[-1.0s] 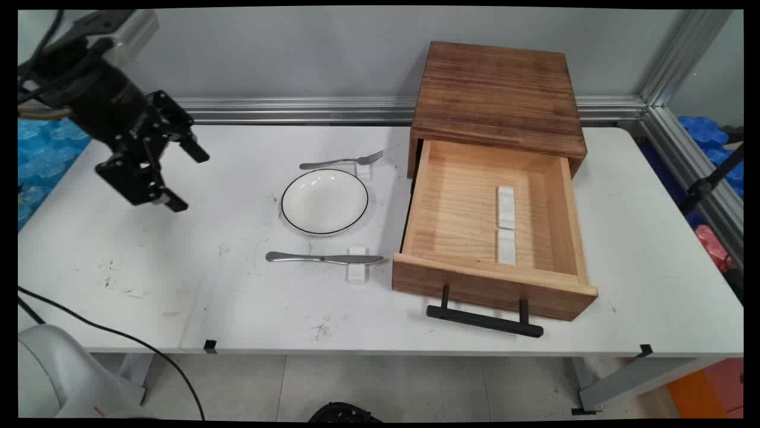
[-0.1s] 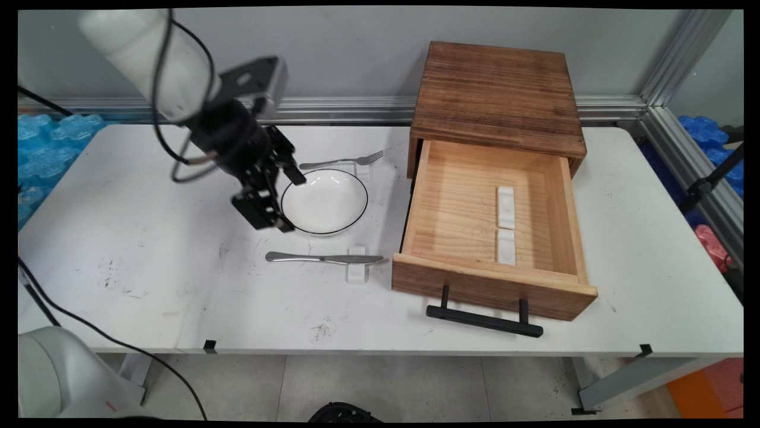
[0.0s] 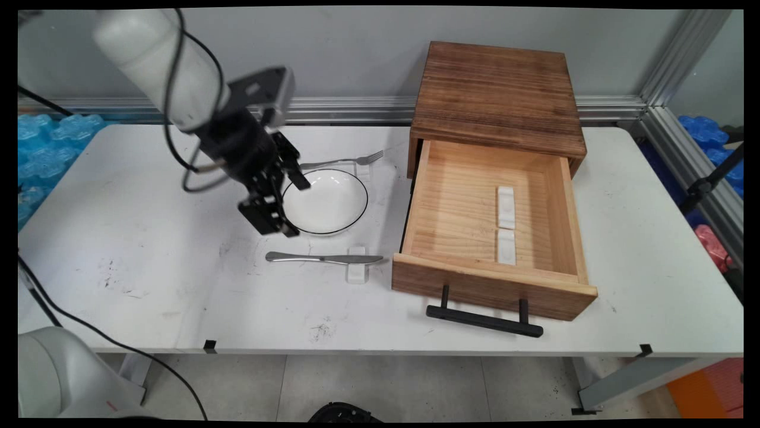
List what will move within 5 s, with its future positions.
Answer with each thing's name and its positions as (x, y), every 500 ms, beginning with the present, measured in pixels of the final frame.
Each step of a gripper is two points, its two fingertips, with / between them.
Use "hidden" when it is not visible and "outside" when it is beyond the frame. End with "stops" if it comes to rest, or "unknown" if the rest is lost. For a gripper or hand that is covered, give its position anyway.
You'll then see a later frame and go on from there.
silver table knife: (327, 258) (327, 258) (327, 258) (327, 258) (327, 258) (325, 259) (321, 262) (315, 264) (287, 240) (300, 199) (353, 186)
black robot gripper: (296, 234)/(308, 187) (309, 263)/(320, 217) (308, 277)/(319, 233) (306, 283)/(319, 240) (306, 285)/(319, 243) (306, 281)/(316, 247) (304, 273)/(310, 254) (301, 265)/(302, 259) (274, 243)/(277, 237) (282, 204)/(285, 198) (333, 192)/(335, 186)

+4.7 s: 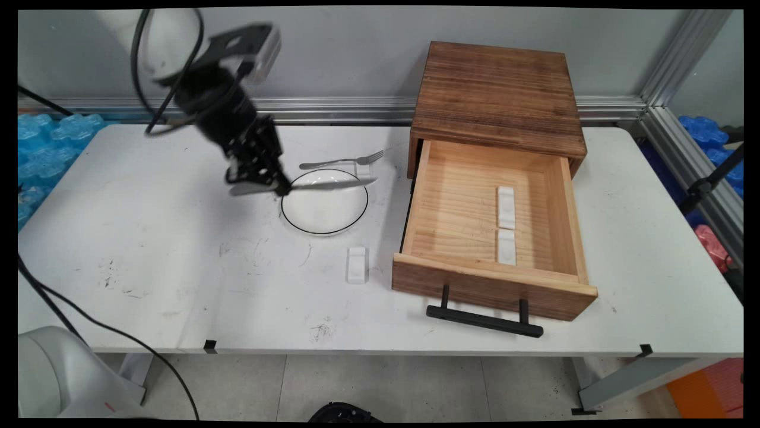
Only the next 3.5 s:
silver table knife: (304, 185) (377, 186) (451, 186) (509, 191) (508, 215) (507, 238) (503, 245) (492, 252)
black robot gripper: (285, 191)/(287, 185) (358, 192)/(359, 186) (430, 193)/(430, 186) (488, 198)/(487, 191) (488, 221)/(488, 214) (488, 243)/(488, 236) (484, 249)/(484, 242) (481, 261)/(482, 236)

